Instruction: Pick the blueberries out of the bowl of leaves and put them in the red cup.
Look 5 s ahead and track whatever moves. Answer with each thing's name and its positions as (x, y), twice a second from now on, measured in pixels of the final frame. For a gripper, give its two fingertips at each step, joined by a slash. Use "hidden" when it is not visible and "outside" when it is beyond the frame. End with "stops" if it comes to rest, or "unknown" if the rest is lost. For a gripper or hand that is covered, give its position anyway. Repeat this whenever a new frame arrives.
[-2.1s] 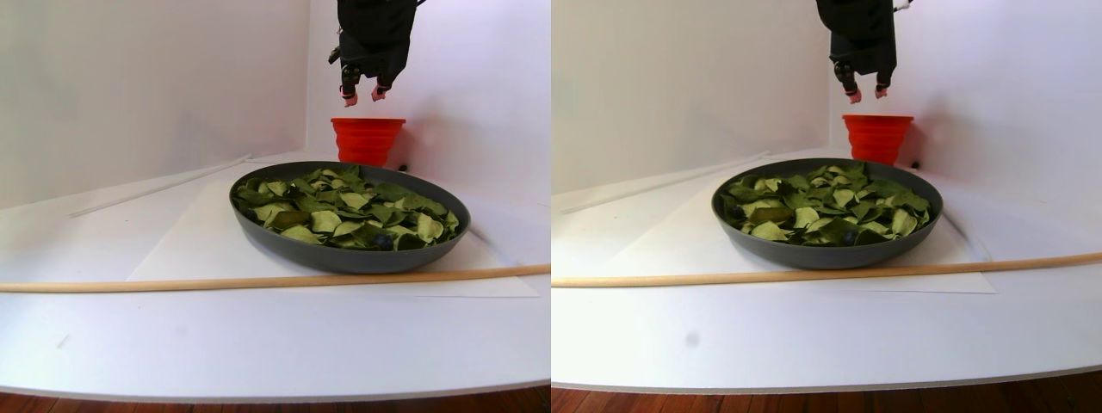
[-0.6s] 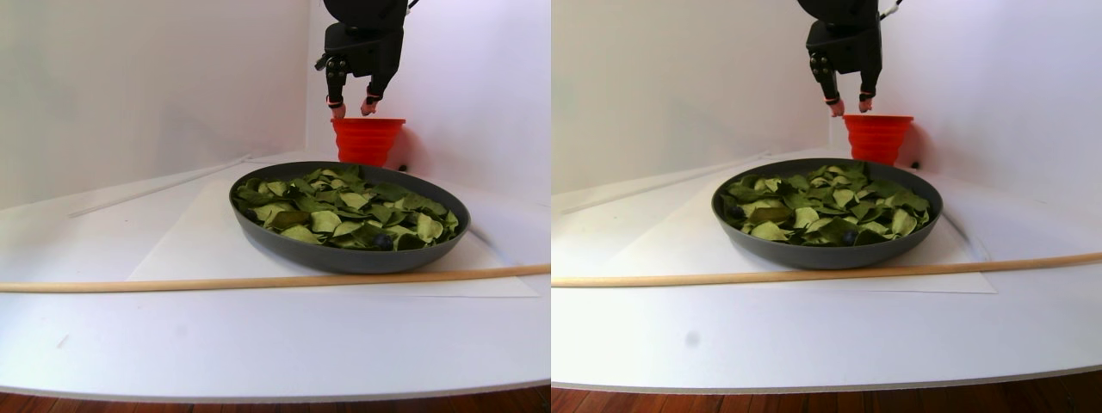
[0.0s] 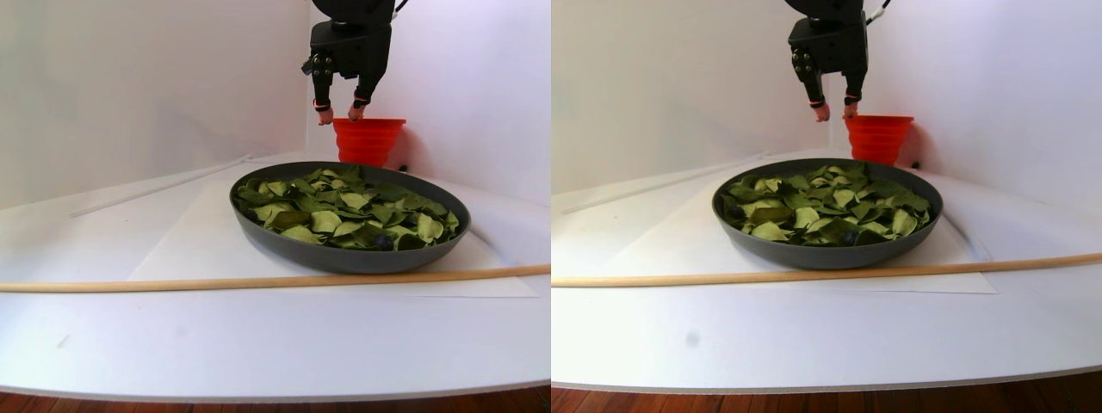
gripper: (325, 124)/(355, 120) (318, 127)/(348, 123) (311, 129)/(341, 126) (301, 131)/(334, 127) (294, 138)/(328, 135) (289, 148)/(323, 146) (287, 151)/(323, 149) (286, 160)/(322, 157) (283, 180)/(321, 177) (280, 197)/(319, 195) (279, 202)/(317, 200)

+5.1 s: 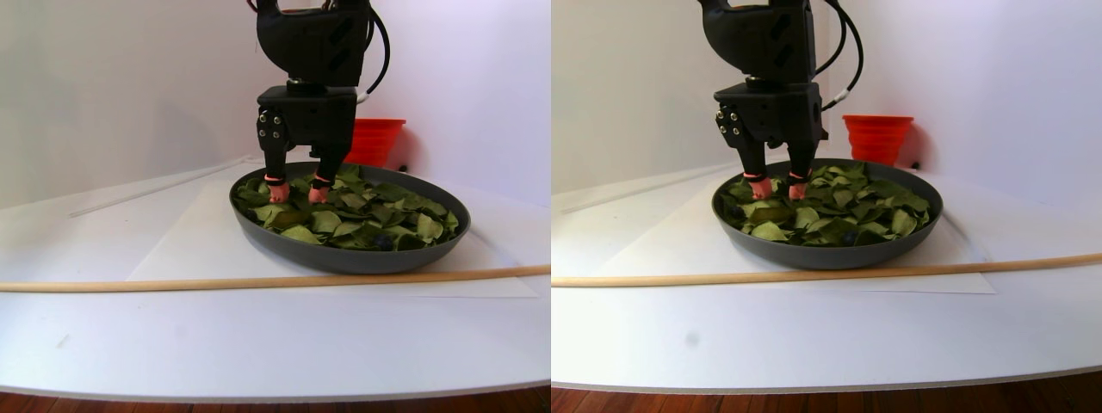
olive green leaf: (291, 219) (292, 218) (293, 217) (294, 215) (293, 215) (296, 213) (303, 208) (306, 191) (306, 174) (313, 163) (324, 152)
gripper: (279, 203)/(317, 201) (279, 210)/(317, 212) (279, 213)/(317, 217) (279, 214)/(318, 220) (277, 215)/(315, 222) (282, 212)/(319, 217) (288, 206)/(325, 206) (293, 196)/(324, 195) (293, 182)/(324, 179) (299, 171)/(329, 167) (310, 161)/(339, 156)

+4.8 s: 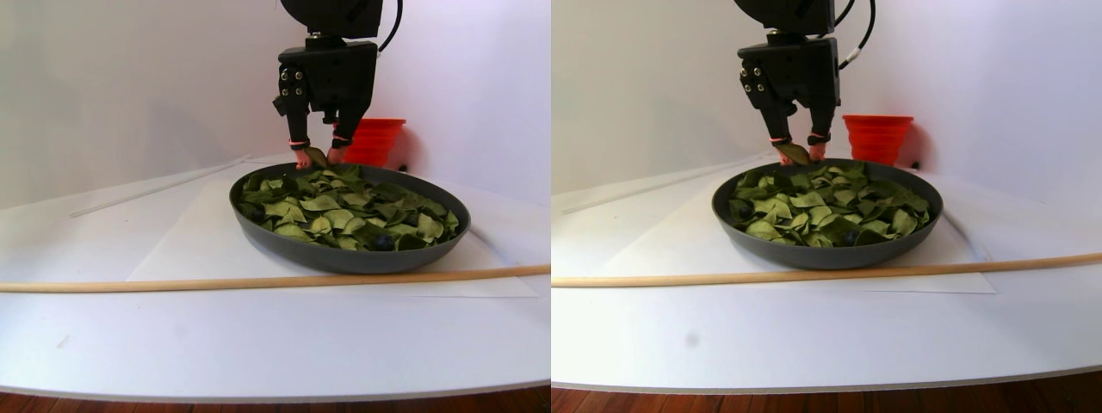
olive green leaf: (319, 158) (332, 143) (343, 132) (353, 113) (363, 93) (372, 77) (375, 89) (381, 96) (383, 102) (384, 107) (383, 115)
gripper: (305, 167)/(334, 162) (319, 151)/(346, 148) (331, 141)/(358, 136) (341, 121)/(367, 115) (352, 101)/(375, 95) (362, 86)/(384, 79) (363, 96)/(386, 91) (370, 103)/(391, 96) (373, 108)/(395, 102) (374, 113)/(395, 107) (371, 118)/(394, 113)

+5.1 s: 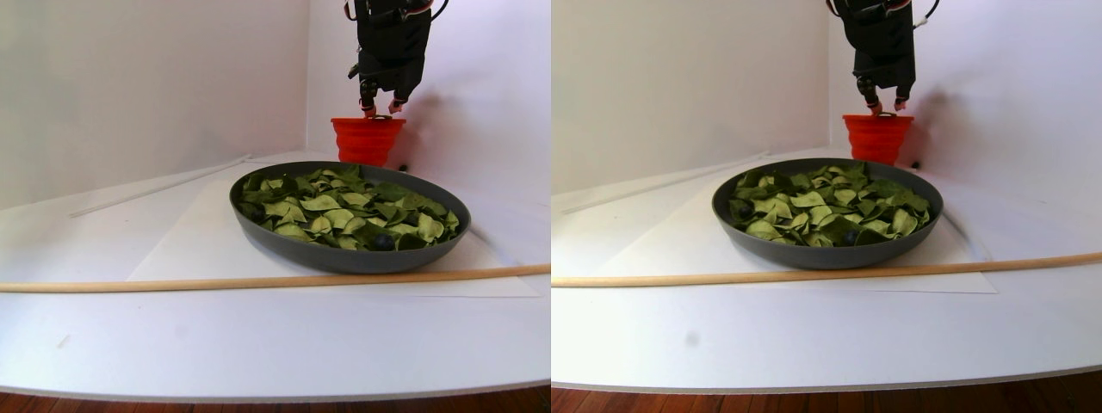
gripper: (370, 119)/(394, 114) (367, 126)/(399, 124) (365, 129)/(398, 127) (365, 118)/(396, 115) (364, 97)/(392, 92) (353, 103)/(380, 97) (342, 106)/(369, 102) (327, 106)/(356, 103) (316, 106)/(346, 104) (308, 108)/(339, 106) (296, 113)/(329, 111)

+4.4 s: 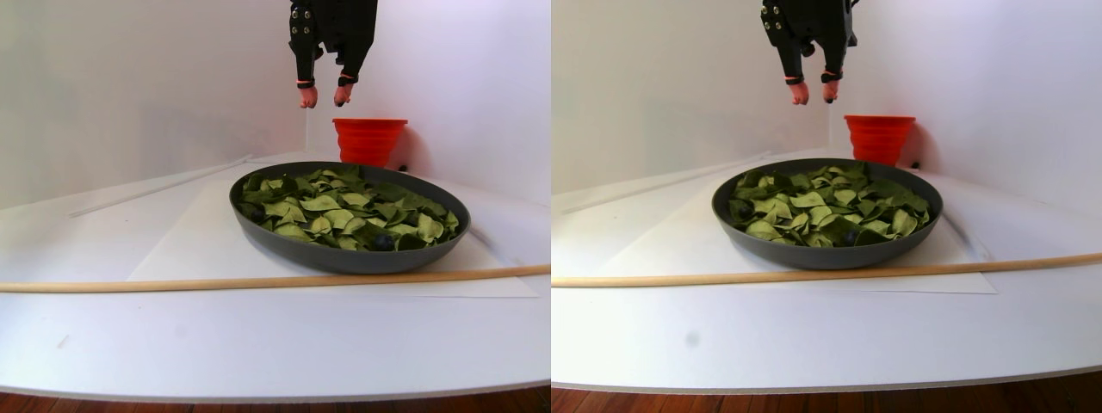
gripper: (310, 107)/(341, 105) (299, 112)/(331, 110) (288, 117)/(320, 115) (277, 126)/(311, 125) (267, 135)/(302, 135) (257, 145)/(293, 145) (258, 165)/(293, 167) (255, 184)/(291, 187) (251, 195)/(286, 200) (251, 201)/(284, 207) (250, 204)/(282, 212)

